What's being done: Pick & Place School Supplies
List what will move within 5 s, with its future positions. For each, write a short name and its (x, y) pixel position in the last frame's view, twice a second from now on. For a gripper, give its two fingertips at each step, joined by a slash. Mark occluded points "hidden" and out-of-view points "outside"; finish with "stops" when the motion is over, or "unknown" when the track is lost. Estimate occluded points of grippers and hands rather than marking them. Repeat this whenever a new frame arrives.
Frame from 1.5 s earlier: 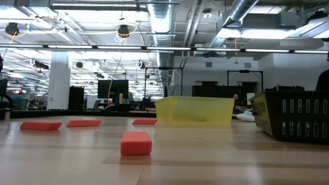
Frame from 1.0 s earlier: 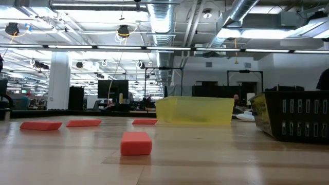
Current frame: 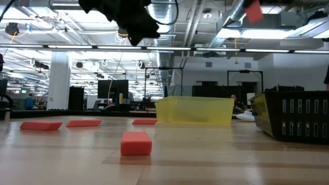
pink eraser: (253, 11) (270, 36) (287, 61) (295, 84) (299, 107) (302, 131) stops
robot's left gripper: (159, 34)/(158, 27) (164, 42)/(163, 35) (165, 41)/(164, 35) (165, 41)/(164, 35) (165, 41)/(164, 35) (165, 41)/(164, 34) (150, 51)/(149, 44) (121, 97)/(121, 96) (95, 115)/(95, 115) (82, 120)/(82, 120) (91, 104)/(91, 104)
robot's right gripper: (246, 9)/(247, 11) (271, 43)/(272, 45) (280, 62)/(281, 64) (280, 67)/(282, 70) (278, 65)/(284, 72) (243, 25)/(250, 41) (198, 0)/(198, 1) outside outside outside outside

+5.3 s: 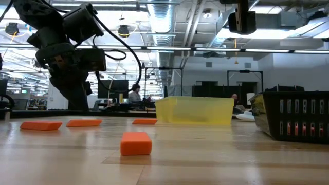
robot's left gripper: (88, 111)/(88, 111) (89, 112)/(89, 112) (89, 117)/(89, 117) (89, 119)/(89, 119) (85, 126)/(85, 126) (77, 132)/(77, 132) (80, 131)/(80, 131) (77, 135)/(77, 135) (74, 124)/(74, 124) (74, 124)/(74, 124) (91, 109)/(91, 109)

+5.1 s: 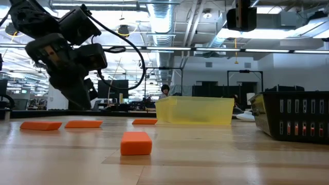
robot's left gripper: (88, 108)/(88, 108) (82, 118)/(82, 118) (80, 123)/(80, 123) (80, 129)/(80, 129) (83, 131)/(83, 131) (98, 117)/(98, 117) (101, 75)/(100, 68) (83, 91)/(81, 80) (84, 89)/(83, 75) (81, 98)/(78, 90) (82, 102)/(82, 92)

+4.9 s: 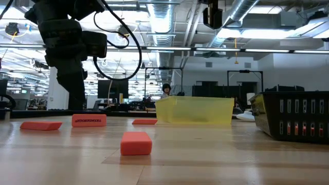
pink eraser: (89, 120) (89, 120) (89, 120) (89, 120) (89, 120) (90, 120) (101, 99) (123, 43) (134, 5) hidden hidden
robot's left gripper: (83, 102)/(82, 93) (76, 104)/(77, 94) (74, 105)/(75, 95) (72, 118)/(74, 110) (80, 122)/(83, 115) (79, 127)/(81, 125) (86, 122)/(86, 122) (126, 45)/(127, 43) (137, 5)/(136, 3) outside outside

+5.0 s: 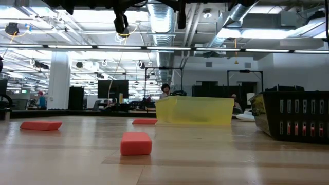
pink eraser: hidden hidden hidden hidden (172, 12) (227, 34) (269, 56) (274, 78) (277, 85) (282, 103) (286, 123)
robot's left gripper: outside outside outside outside (149, 7)/outside (147, 11)/outside (147, 13)/(146, 1) (147, 13)/(146, 1) (147, 13)/(146, 2) (147, 13)/(145, 1) (117, 39)/(114, 32)
robot's right gripper: outside outside outside outside (168, 8)/(168, 9) (226, 28)/(226, 29) (271, 53)/(272, 54) (265, 75)/(265, 76) (270, 85)/(271, 86) (263, 77)/(275, 91) (246, 63)/(256, 78)

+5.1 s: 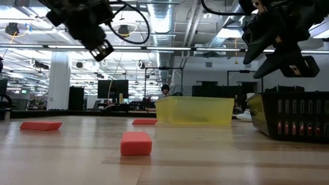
pink eraser: (41, 125) (41, 125) (41, 125) (45, 124) (52, 121) (52, 121) (52, 121) (52, 121) (52, 121) (52, 121) (56, 120)
robot's left gripper: (105, 42)/(103, 39) (62, 71)/(62, 71) (39, 109)/(39, 109) (45, 121)/(45, 121) (65, 121)/(65, 121) (78, 109)/(76, 108) (80, 111)/(68, 101) (62, 114)/(43, 102) (67, 116)/(50, 108) (65, 126)/(47, 121) (61, 131)/(53, 129)
robot's right gripper: (246, 64)/(255, 77) (240, 61)/(247, 71) (236, 58)/(243, 68) (227, 60)/(233, 69) stops

